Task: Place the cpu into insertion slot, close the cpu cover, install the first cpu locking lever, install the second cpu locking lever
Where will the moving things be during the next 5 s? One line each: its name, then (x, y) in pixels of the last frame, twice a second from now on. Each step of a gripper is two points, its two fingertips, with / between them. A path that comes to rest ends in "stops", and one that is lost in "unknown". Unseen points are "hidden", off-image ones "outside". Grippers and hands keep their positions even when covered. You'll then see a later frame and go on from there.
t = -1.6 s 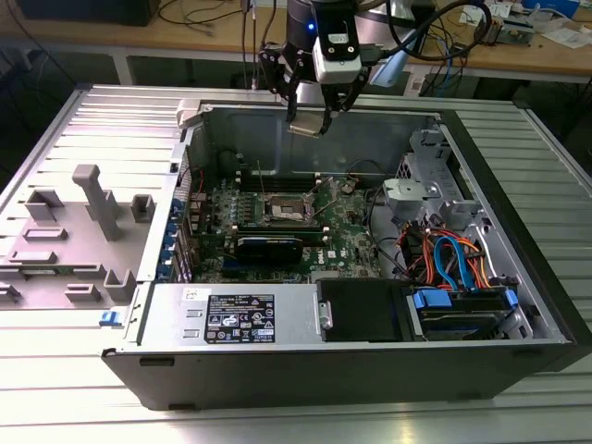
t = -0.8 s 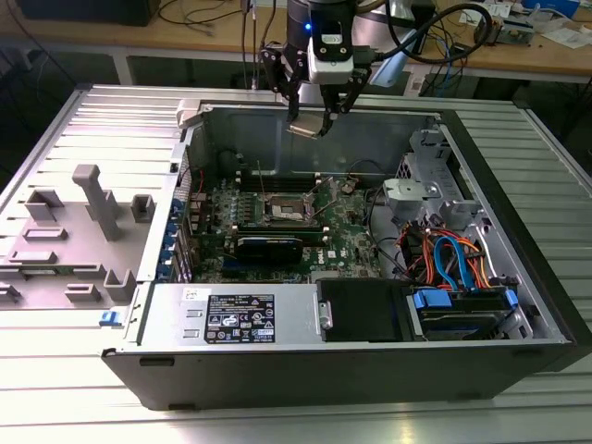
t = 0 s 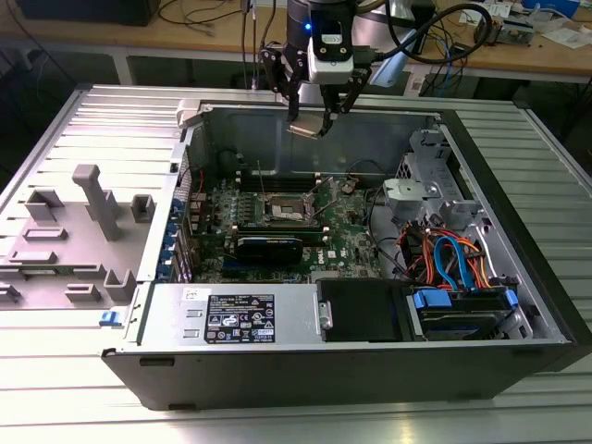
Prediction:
silver cpu chip: (306, 125) (306, 126) (306, 127) (306, 130) (306, 133) (306, 134) stops
gripper: (323, 130)/(295, 121) (324, 130)/(295, 121) (324, 133)/(296, 123) (324, 135)/(297, 124) (324, 138)/(299, 125) (323, 141)/(299, 127) stops

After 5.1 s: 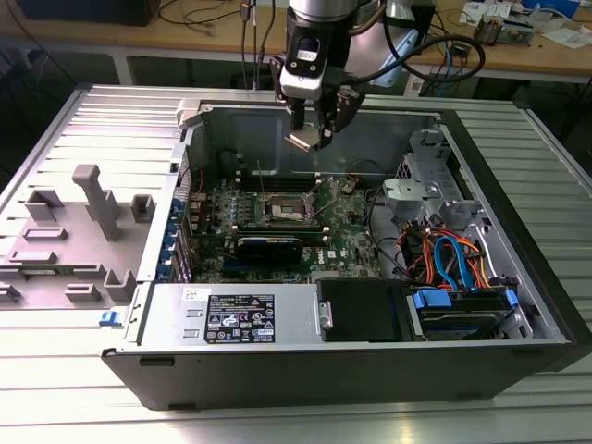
silver cpu chip: (305, 138) (305, 139) (305, 139) (305, 140) (305, 140) (305, 140) (305, 140) (304, 142) (304, 144) (303, 147) (302, 150)
gripper: (321, 145)/(299, 131) (321, 146)/(299, 131) (321, 147)/(300, 132) (321, 147)/(300, 132) (321, 147)/(300, 132) (321, 147)/(300, 132) (321, 148)/(301, 132) (320, 150)/(300, 134) (318, 153)/(301, 137) (316, 157)/(300, 140) (313, 161)/(300, 143)

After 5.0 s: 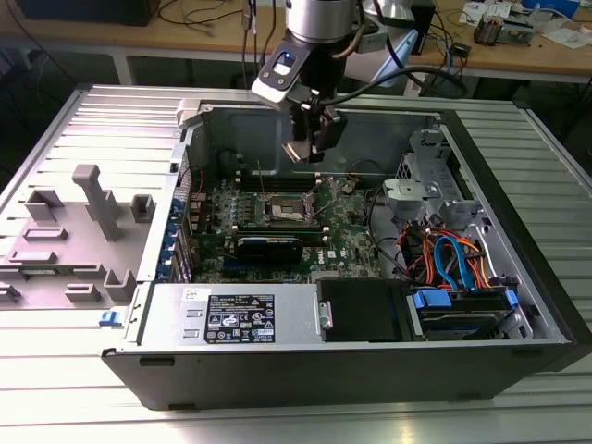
silver cpu chip: (302, 150) (300, 154) (300, 157) (299, 160) (299, 162) (299, 165) (299, 167) stops
gripper: (313, 161)/(300, 143) (312, 164)/(300, 146) (310, 168)/(299, 149) (308, 171)/(300, 152) (306, 175)/(300, 156) (304, 179)/(301, 159) (303, 180)/(301, 161) stops

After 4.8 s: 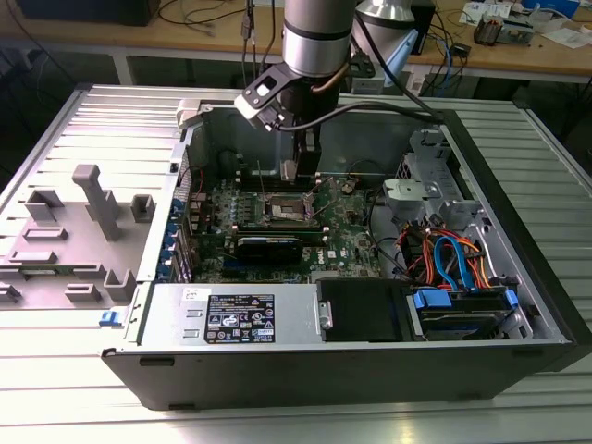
silver cpu chip: (298, 170) (297, 172) (297, 173) (297, 174) (296, 176) (295, 182) (293, 187) (292, 192) (292, 197) (291, 199) (289, 202)
gripper: (301, 183)/(299, 164) (301, 186)/(299, 166) (301, 186)/(299, 166) (301, 186)/(299, 167) (303, 188)/(301, 168) (298, 194)/(296, 174) (297, 199)/(295, 179) (297, 204)/(295, 184) (295, 209)/(294, 189) (293, 211)/(292, 192) (292, 215)/(291, 196)

